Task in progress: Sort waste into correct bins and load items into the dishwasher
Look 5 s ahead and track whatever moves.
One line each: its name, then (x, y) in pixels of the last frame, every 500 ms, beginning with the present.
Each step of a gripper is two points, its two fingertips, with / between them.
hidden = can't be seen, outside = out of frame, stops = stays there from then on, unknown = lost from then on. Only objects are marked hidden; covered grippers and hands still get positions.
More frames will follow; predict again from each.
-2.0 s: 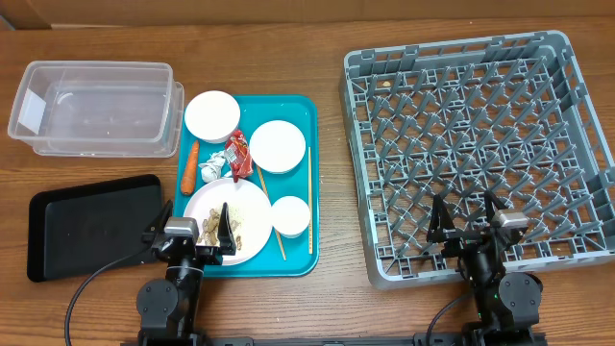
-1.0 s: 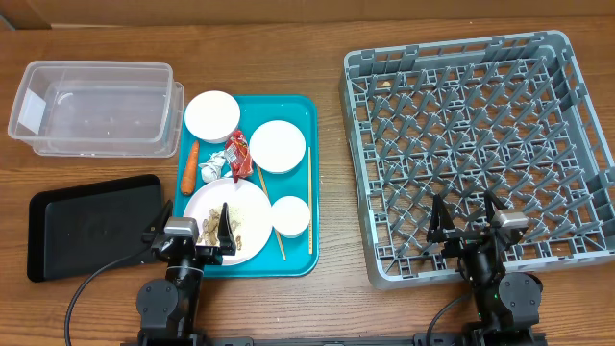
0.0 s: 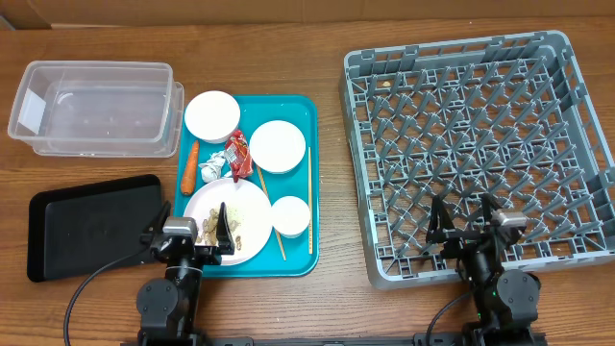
red snack wrapper: (238, 156) (238, 156) (238, 156) (238, 156) (233, 146) (193, 70) hidden hidden (101, 132) (101, 132) (97, 129)
robot's left gripper: (171, 203)/(222, 205) (158, 201)/(213, 201) (173, 165)/(225, 164) (217, 173)/(253, 171) (244, 172)/(244, 172) (209, 110)/(209, 110) (99, 99)/(130, 87) (173, 155)/(203, 147) (201, 178)/(220, 174) (205, 168)/(205, 168) (140, 111)/(141, 110)
robot's right gripper: (432, 200)/(479, 196) (443, 196)/(495, 196) (432, 194)/(483, 199) stops

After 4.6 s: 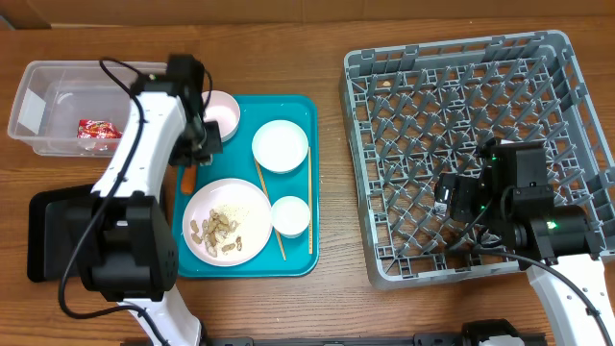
red snack wrapper: (101, 132) (96, 128) (91, 125) stops
orange carrot: (190, 167) (190, 167) (190, 167) (192, 168) (194, 168) (193, 166) (172, 175) (127, 203) hidden hidden (91, 232)
robot's left gripper: (202, 161)/(202, 161) (123, 115)/(132, 111) (157, 150)/(182, 142) (181, 173)/(205, 170) (187, 181)/(203, 180) (191, 185)/(198, 184) (184, 193)/(192, 191) (131, 208)/(138, 203) (95, 249)/(112, 228) (133, 202)/(162, 180) (241, 182)/(272, 180)
robot's right gripper: (435, 193)/(486, 198) (435, 193)/(486, 198) (435, 192)/(486, 197) (435, 192)/(486, 197) (435, 192)/(486, 197) (435, 192)/(486, 197) (435, 192)/(486, 197) (436, 192)/(487, 197) (436, 193)/(487, 198) (429, 191)/(479, 196) (396, 192)/(439, 194)

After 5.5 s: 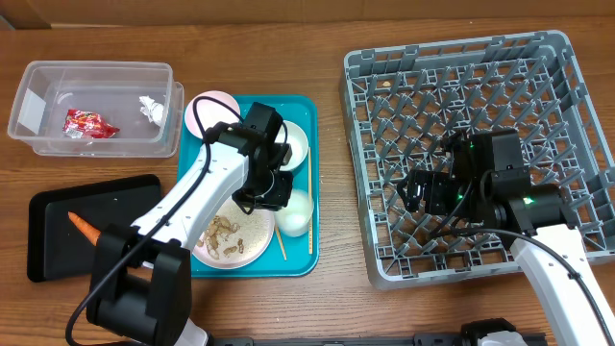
white cup: (293, 212) (331, 167) (373, 142) (387, 143) (417, 138) (514, 184) (542, 208) (530, 208) (530, 208) (530, 208) hidden
robot's left gripper: (277, 205)/(279, 206) (318, 136)/(318, 136) (355, 142)/(355, 142) (370, 144)/(370, 144) (333, 146)/(347, 141) (229, 147)/(251, 139) (224, 147)/(247, 140) (223, 141)/(249, 133) (244, 154)/(265, 149) (243, 154)/(262, 150) (146, 152)/(175, 140)
robot's right gripper: (397, 193)/(441, 194) (413, 159)/(452, 161) (389, 172)/(399, 150) (387, 166)/(392, 150) (399, 155)/(414, 148) (536, 189)/(562, 210) (521, 197)/(554, 230) (505, 158)/(540, 183) (458, 154)/(496, 167) (458, 153)/(495, 165) (357, 137)/(395, 132)

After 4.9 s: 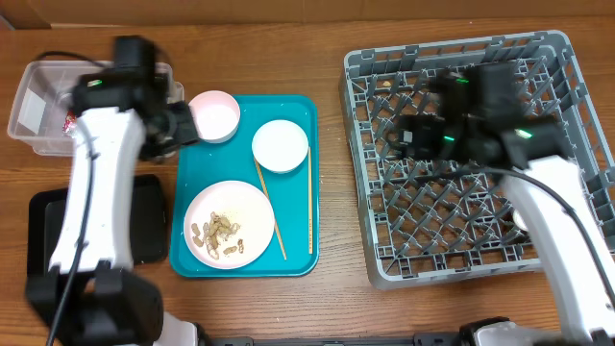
white bowl: (280, 146) (280, 146) (280, 146) (280, 148) (287, 146) (412, 79) (579, 71) (528, 91) (472, 101) (463, 107) hidden
robot's left gripper: (162, 149)/(190, 139) (121, 162)/(152, 145) stops
robot's right gripper: (376, 141)/(414, 138) (300, 149)/(327, 142) (304, 150)/(314, 148) (305, 153)/(309, 153) (310, 156)/(311, 156) (469, 61)/(469, 61) (602, 102)/(602, 102) (521, 104)/(521, 104) (476, 126)/(504, 129) (452, 108)/(497, 121) (352, 111)/(393, 109)

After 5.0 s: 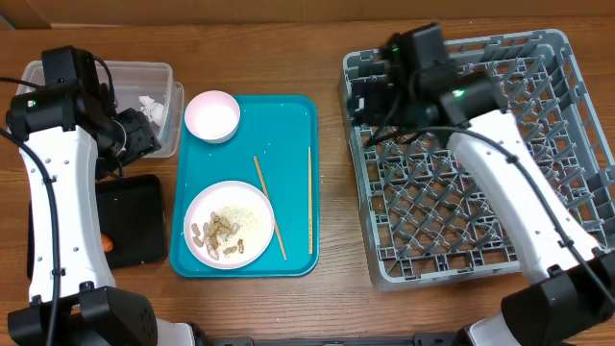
robot's left gripper: (122, 163)/(154, 146) (124, 173)/(155, 156) (95, 194)/(125, 171) (96, 192)/(126, 170) (120, 166)/(151, 147) (118, 170)/(150, 152) stops
robot's right gripper: (346, 111)/(387, 108) (294, 116)/(332, 106) (254, 119)/(290, 106) (221, 136)/(248, 123) (280, 116)/(315, 106) (258, 6)/outside (230, 97)/(267, 82) (229, 128)/(255, 121) (252, 125)/(254, 125) (373, 57)/(373, 57) (531, 87)/(531, 87)

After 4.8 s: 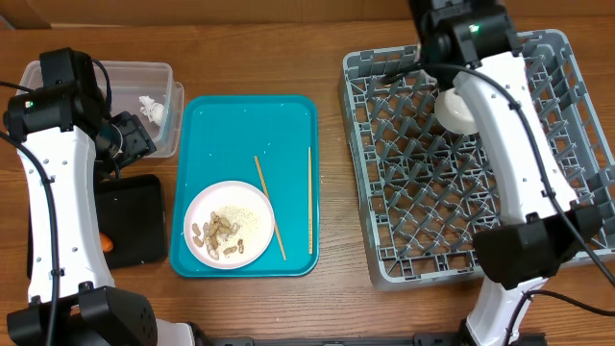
pink bowl: hidden hidden (457, 99) (435, 98) (428, 96) (428, 95) (410, 120) hidden (399, 135) stops
robot's right gripper: (496, 59)/(497, 59) (500, 114)/(500, 114) (467, 111)/(467, 111) (442, 116)/(442, 116) (445, 109)/(445, 109) (452, 104)/(452, 104) (402, 141)/(439, 132) (390, 125)/(443, 127) (306, 177)/(341, 166) (292, 213)/(319, 211) (299, 219)/(322, 218)

